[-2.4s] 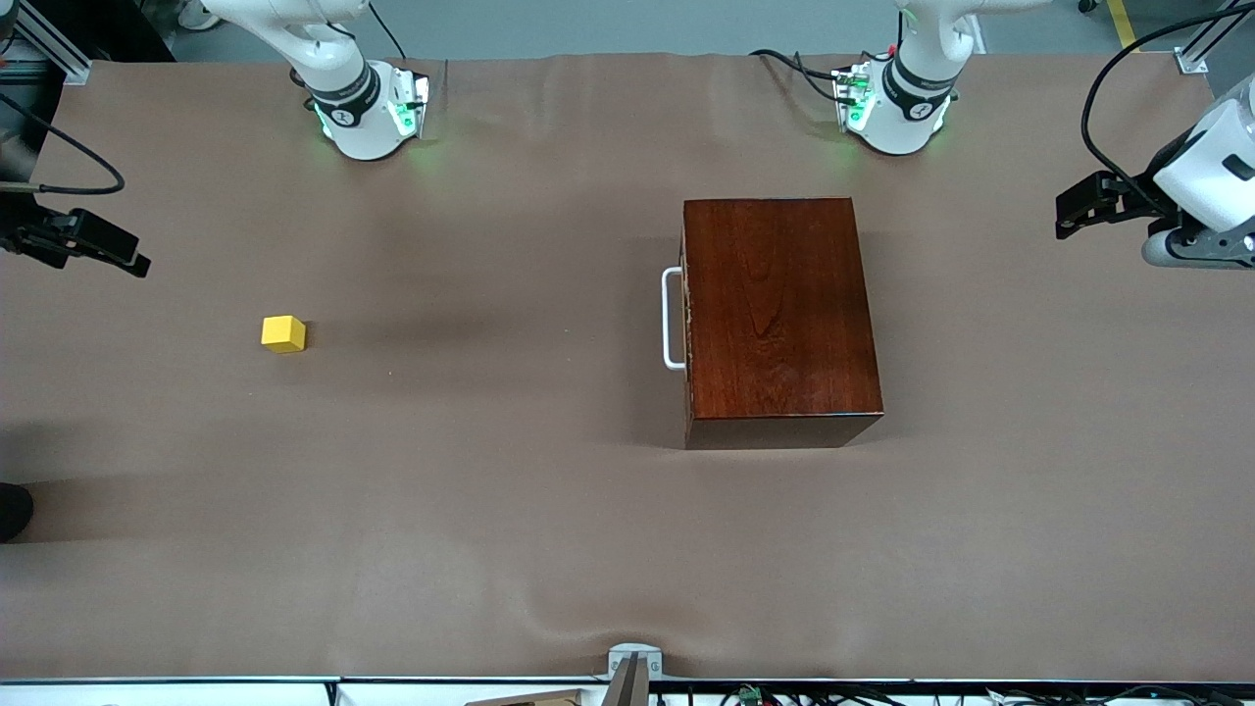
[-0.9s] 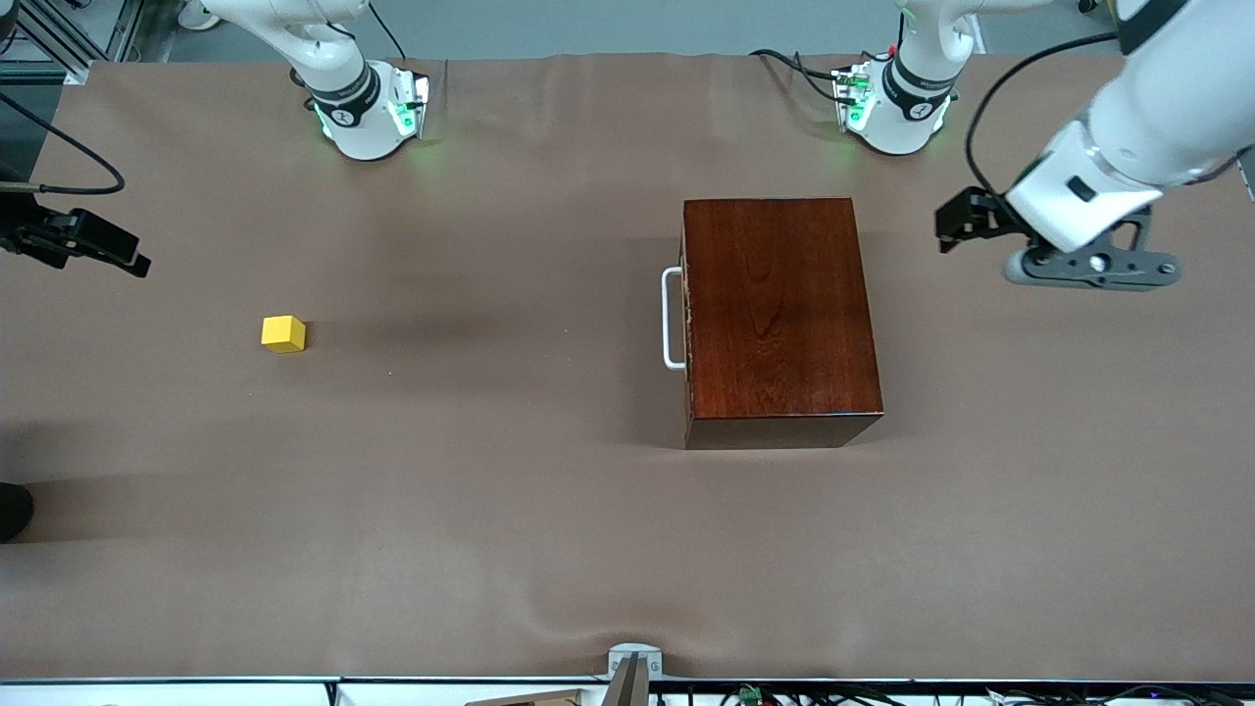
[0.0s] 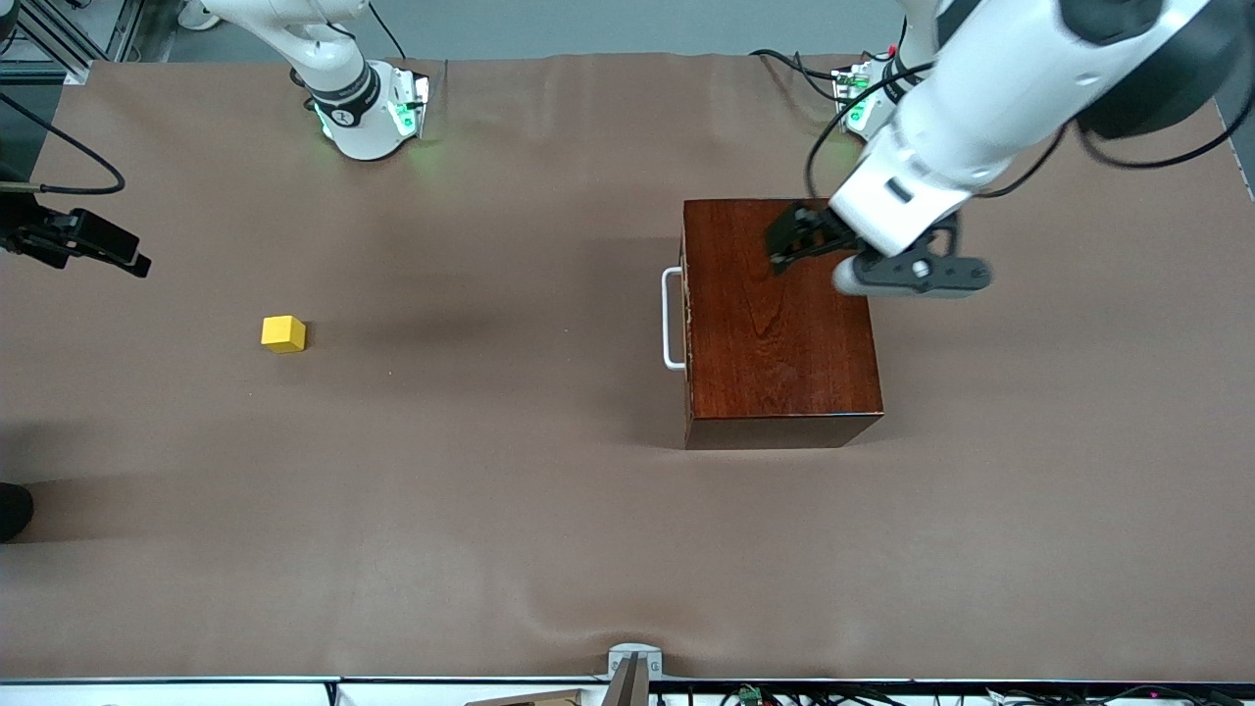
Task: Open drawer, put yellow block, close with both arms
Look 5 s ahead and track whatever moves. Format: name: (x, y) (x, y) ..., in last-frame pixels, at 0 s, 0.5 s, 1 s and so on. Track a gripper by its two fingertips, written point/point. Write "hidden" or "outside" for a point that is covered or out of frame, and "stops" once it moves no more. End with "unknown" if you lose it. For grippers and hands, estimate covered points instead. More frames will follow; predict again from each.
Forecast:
wooden drawer with white handle: (765, 322) (765, 322) (765, 322) (765, 322) (765, 322) (765, 322) (765, 322) (765, 322) (763, 322) (754, 322) (738, 322)
robot's left gripper: (779, 267)/(854, 272) (671, 286)/(742, 284) (612, 305)/(679, 296) (587, 308)/(648, 298) (591, 310)/(647, 301) (603, 311)/(658, 303) (615, 313)/(668, 306) (621, 318)/(672, 311) (617, 319)/(669, 313) (608, 325)/(660, 317) (586, 327)/(640, 320)

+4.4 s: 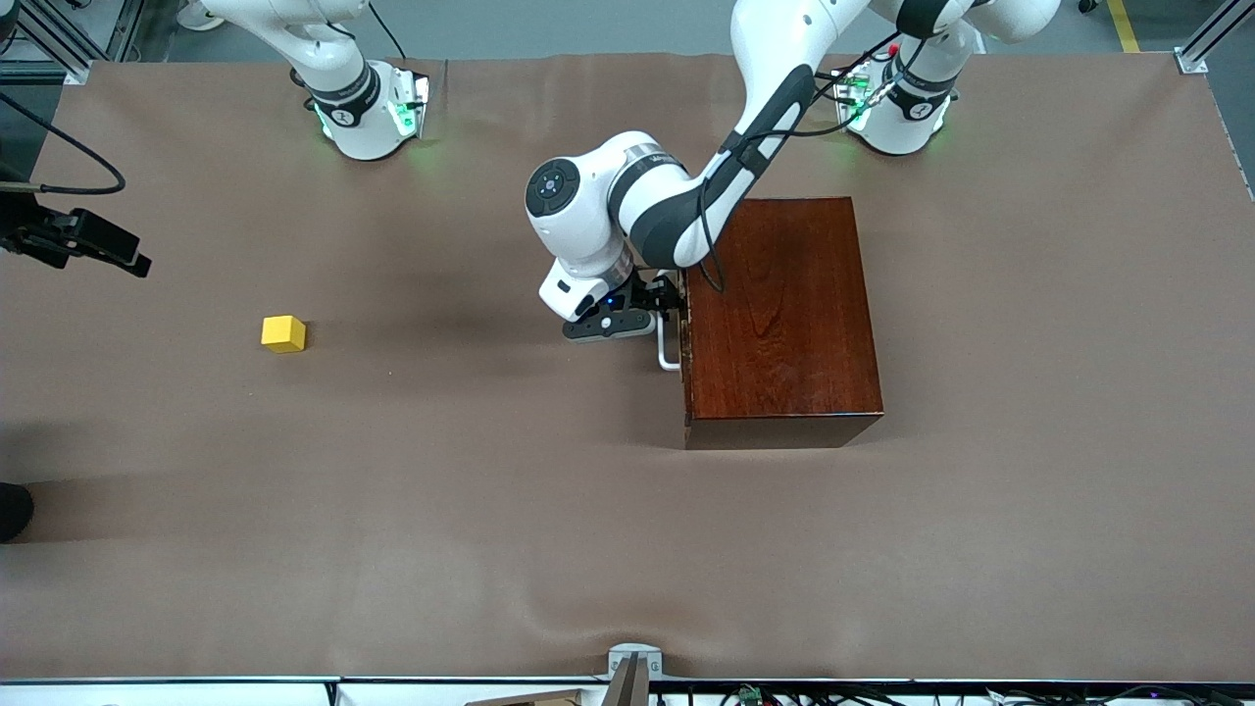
wooden drawer with white handle: (759, 322) (742, 322) (725, 322) (711, 322) (701, 322) (691, 322) (681, 322) stops
robot's left gripper: (611, 323)/(663, 316) (594, 327)/(647, 319) (574, 328)/(628, 322) (559, 325)/(613, 321) (556, 324)/(611, 320) (546, 323)/(600, 320) (525, 321)/(580, 320) (517, 326)/(574, 326) (512, 331)/(573, 330) (576, 362)/(641, 352) (642, 384)/(711, 376)
robot's right gripper: (68, 261)/(144, 269) (70, 261)/(145, 268) (71, 261)/(146, 269) (71, 261)/(146, 269) (71, 261)/(146, 269) (71, 261)/(146, 269) (71, 261)/(146, 269) (71, 261)/(146, 269) (71, 261)/(146, 269) (70, 262)/(145, 270) (10, 259)/(88, 259)

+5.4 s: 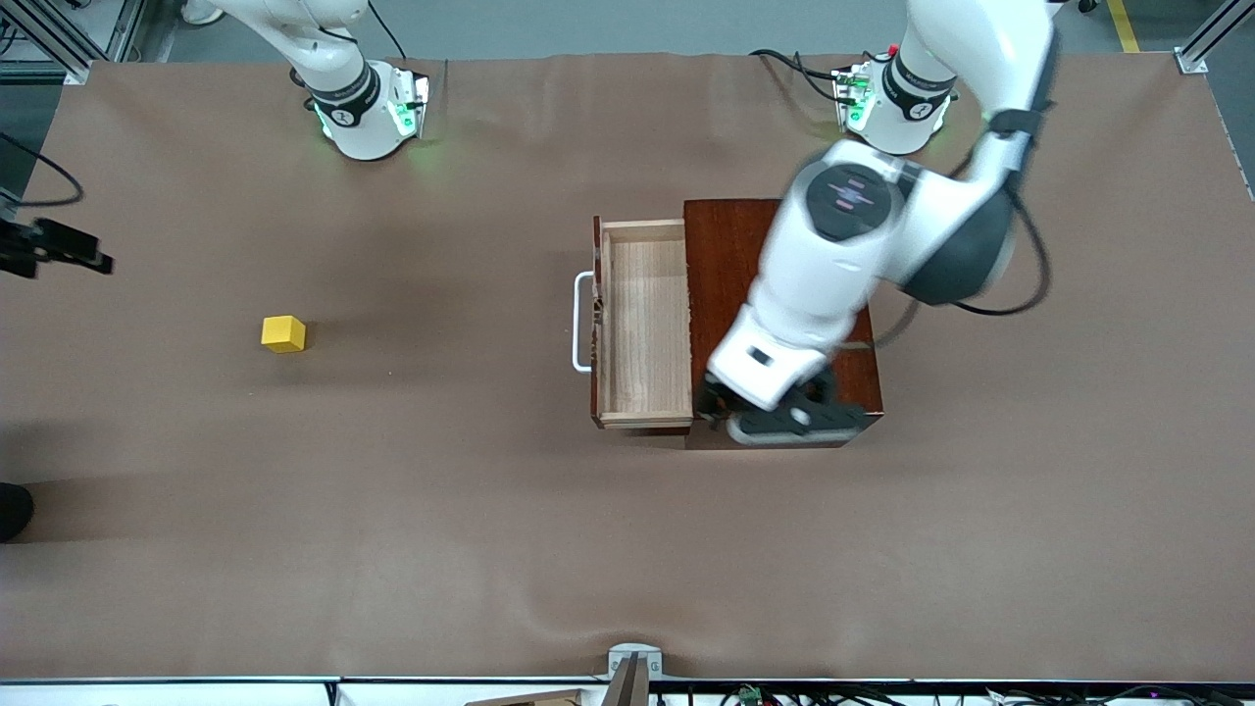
yellow block: (284, 333) (284, 333) (284, 333) (284, 333) (280, 335) (247, 333) (171, 312) (296, 305) (499, 321) (614, 343) (638, 357)
robot's left gripper: (711, 424)/(782, 421) (866, 485)/(939, 489) (1005, 495)/(1080, 503) (1020, 434)/(1094, 440) (1044, 338)/(1122, 342) (1062, 291)/(1145, 294) (1057, 289)/(1139, 291) (1059, 279)/(1142, 282) (1054, 280)/(1136, 283) stops
robot's right gripper: (36, 270)/(107, 266) (151, 310)/(209, 306) (214, 327)/(266, 322) (242, 338)/(291, 332) (261, 340)/(293, 335) (246, 340)/(275, 336) (122, 313)/(161, 307) (273, 306)/(314, 308) (501, 315)/(540, 321) (610, 339)/(647, 344) (625, 352)/(659, 357)

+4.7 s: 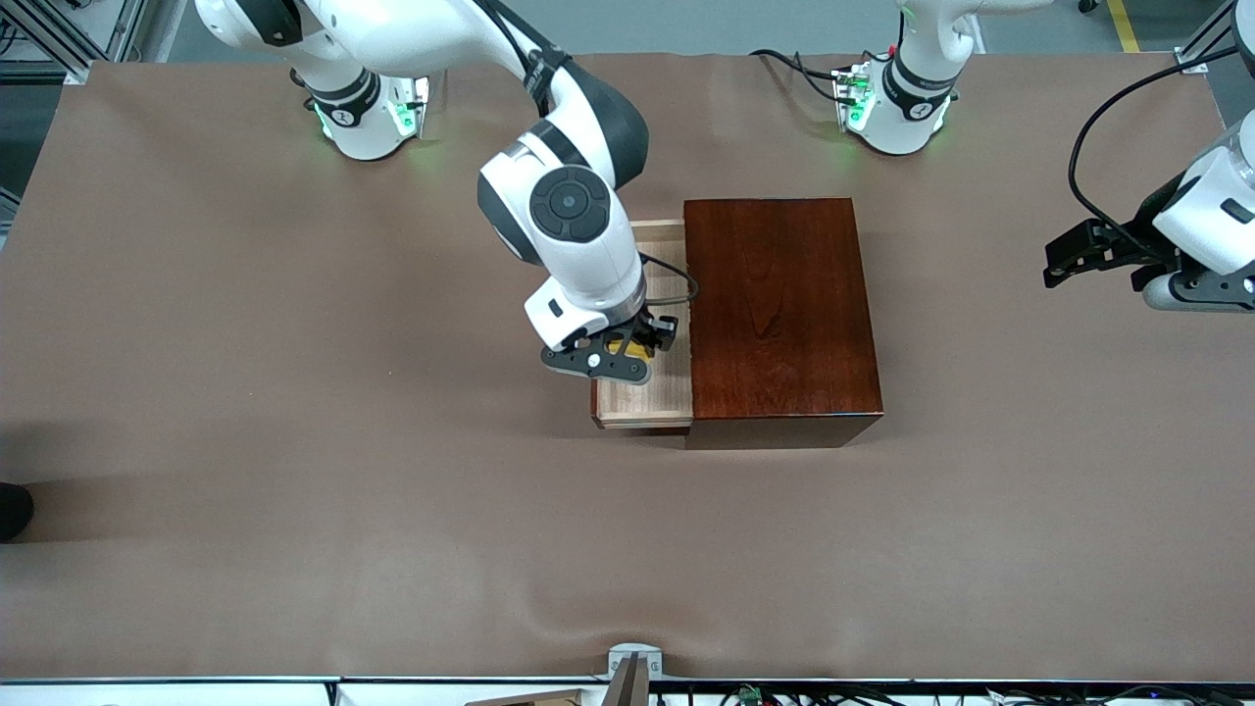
robot's left gripper: (1050, 282)/(1131, 284) (1047, 283)/(1127, 285) (1043, 283)/(1123, 286) (1042, 284)/(1121, 287) (1035, 286)/(1114, 289) (992, 295)/(1067, 287) (933, 305)/(1001, 281) (838, 311)/(897, 274) (642, 326)/(687, 282) (583, 336)/(606, 284) (570, 329)/(584, 278)
robot's right gripper: (614, 344)/(650, 350) (627, 355)/(661, 360) (621, 355)/(671, 363) (612, 339)/(671, 349) (523, 289)/(591, 303) (264, 284)/(340, 288) (117, 269)/(194, 267) (58, 271)/(137, 270) stops

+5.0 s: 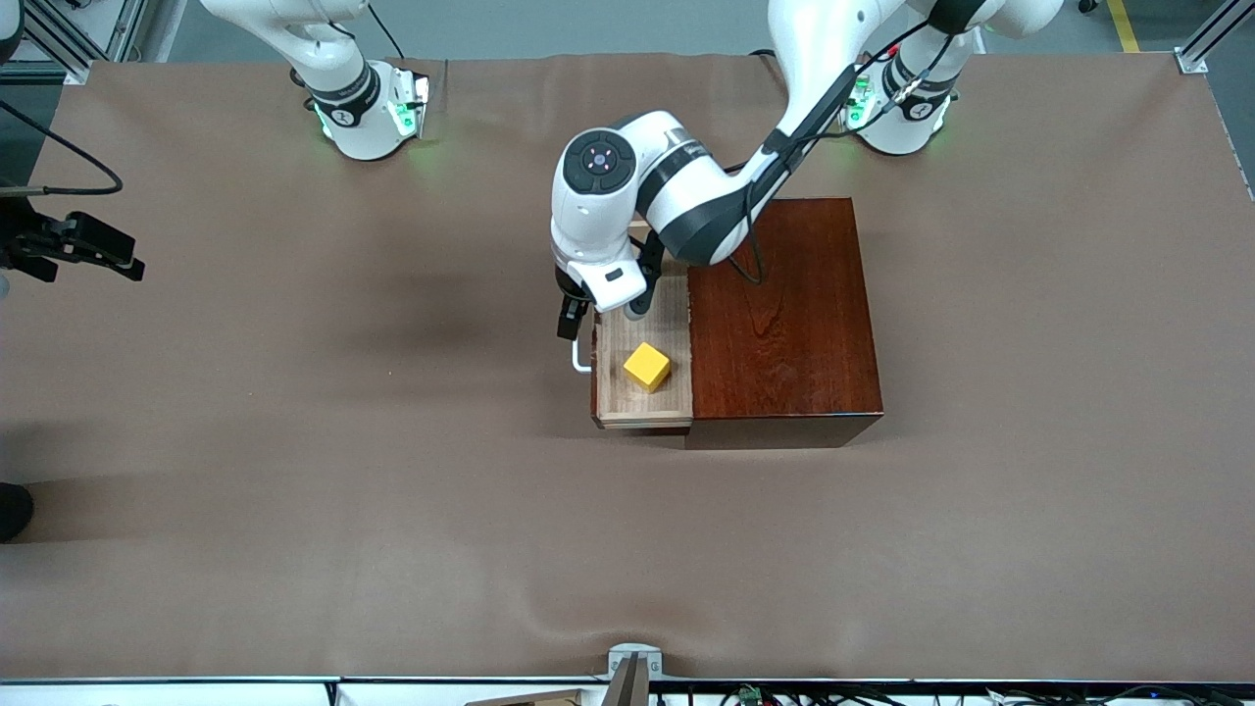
yellow block: (647, 367) (647, 367) (651, 367) (658, 367) (682, 367) hidden hidden hidden hidden hidden hidden
wooden drawer with white handle: (675, 322) (675, 322) (679, 322) (686, 322) (710, 322) (739, 322) (765, 322) stops
robot's left gripper: (569, 329)/(584, 278) (572, 335)/(582, 284) (579, 334)/(585, 282) (595, 335)/(596, 283) (622, 336)/(621, 284) (667, 339)/(663, 285) (680, 339)/(676, 286) (682, 339)/(678, 286) (680, 340)/(677, 287) (655, 349)/(655, 296) (670, 383)/(666, 328)

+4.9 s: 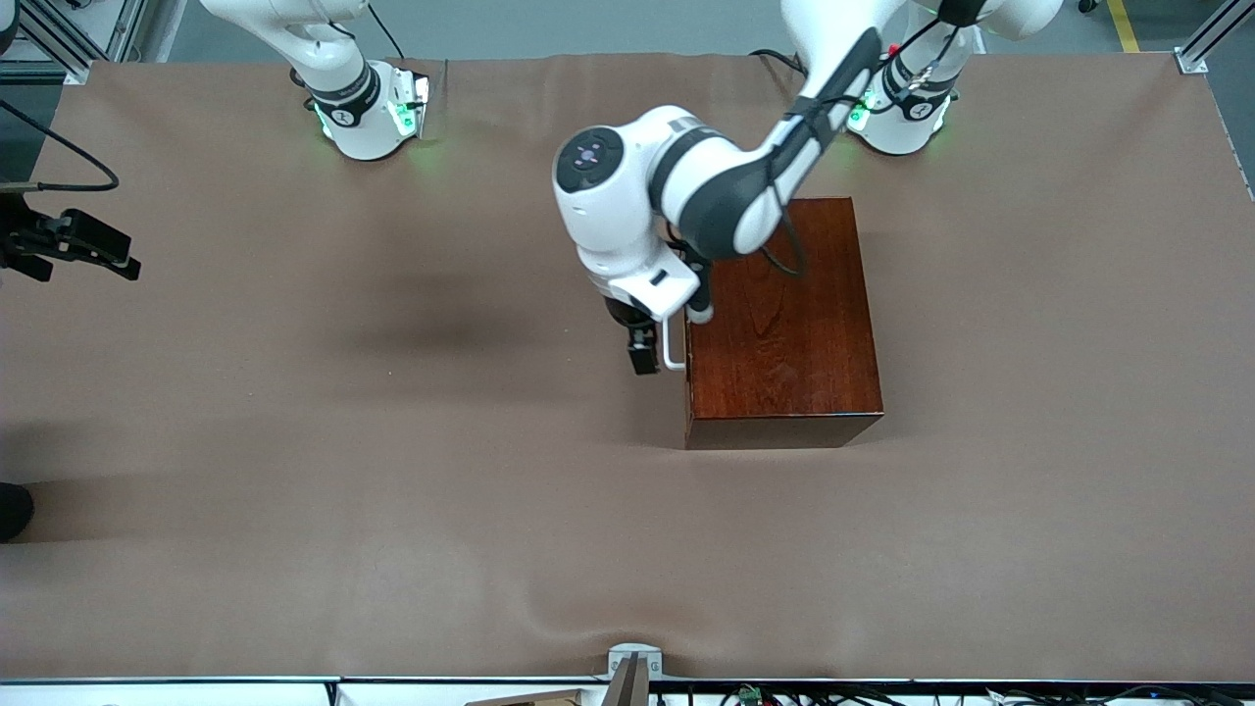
robot's left gripper: (652, 369)/(650, 315) (714, 412)/(710, 353) (779, 466)/(789, 402) (896, 527)/(923, 469) (949, 528)/(996, 487) (977, 481)/(1045, 470) (988, 417)/(1061, 418) (1010, 347)/(1088, 349) (1041, 293)/(1126, 294) (1051, 262)/(1139, 263) (1058, 245)/(1147, 247)

